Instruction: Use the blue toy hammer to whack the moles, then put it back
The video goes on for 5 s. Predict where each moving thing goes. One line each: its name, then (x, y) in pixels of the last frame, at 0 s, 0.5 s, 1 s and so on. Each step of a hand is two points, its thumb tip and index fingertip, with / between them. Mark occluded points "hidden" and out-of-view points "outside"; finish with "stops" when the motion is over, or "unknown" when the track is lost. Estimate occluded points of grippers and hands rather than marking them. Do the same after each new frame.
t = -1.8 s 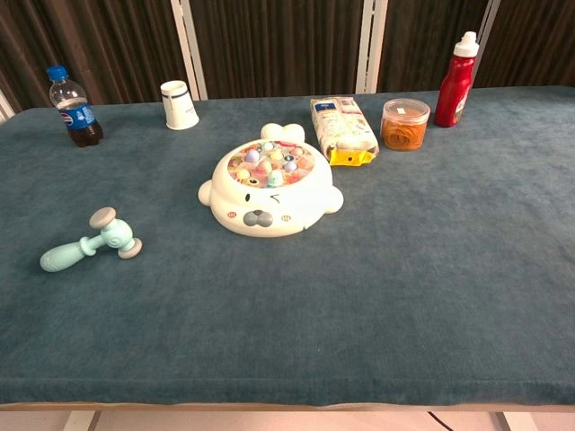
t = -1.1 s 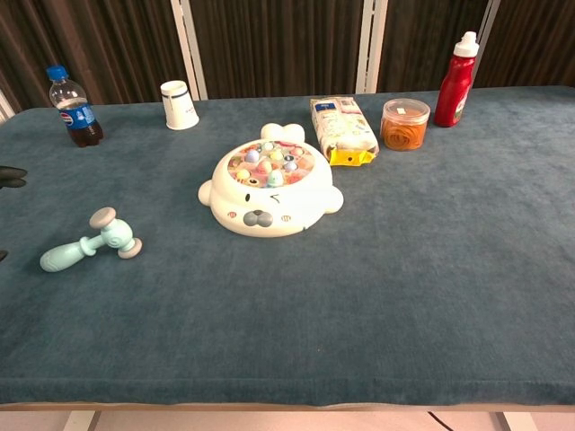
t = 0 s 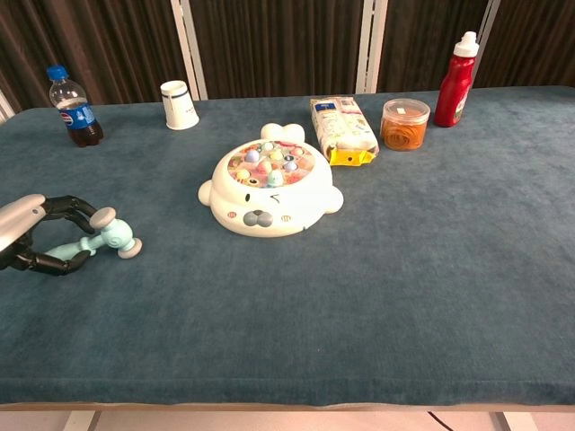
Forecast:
blue toy hammer: (94, 242) (95, 237) (97, 235) (96, 239) (95, 243) (94, 242) (86, 232) (76, 202) (93, 153) (135, 110) (198, 126)
five-fingered robot hand: (89, 251)/(100, 216) (90, 249)/(101, 224) (95, 246)/(105, 222) (102, 247)/(109, 221) (106, 248)/(112, 221) (104, 246)/(108, 221) (98, 235)/(99, 211) (93, 204)/(90, 180) (107, 154)/(101, 129) (146, 109)/(140, 86) (210, 131)/(205, 107)

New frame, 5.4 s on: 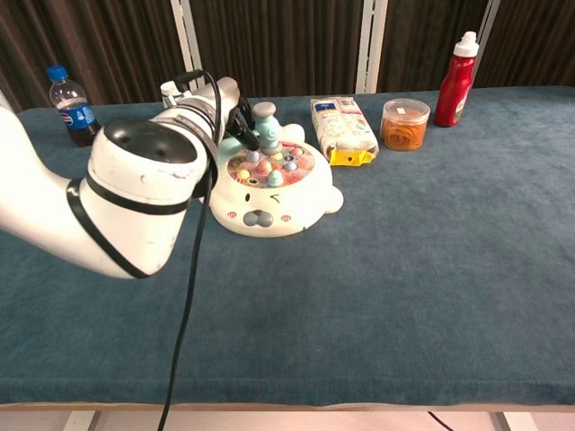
blue toy hammer: (244, 137) (240, 151) (229, 137) (221, 134) (224, 142) (226, 128) (179, 145) (111, 191) (92, 224) stops
five-fingered robot hand: (257, 146)/(253, 122) (250, 159)/(249, 135) (240, 147)/(240, 122) (234, 143)/(232, 119) (236, 150)/(233, 127) (236, 137)/(236, 112) (189, 152)/(191, 125) (123, 195)/(126, 168) (103, 229)/(108, 203) (105, 231)/(117, 204) (101, 233)/(124, 199)

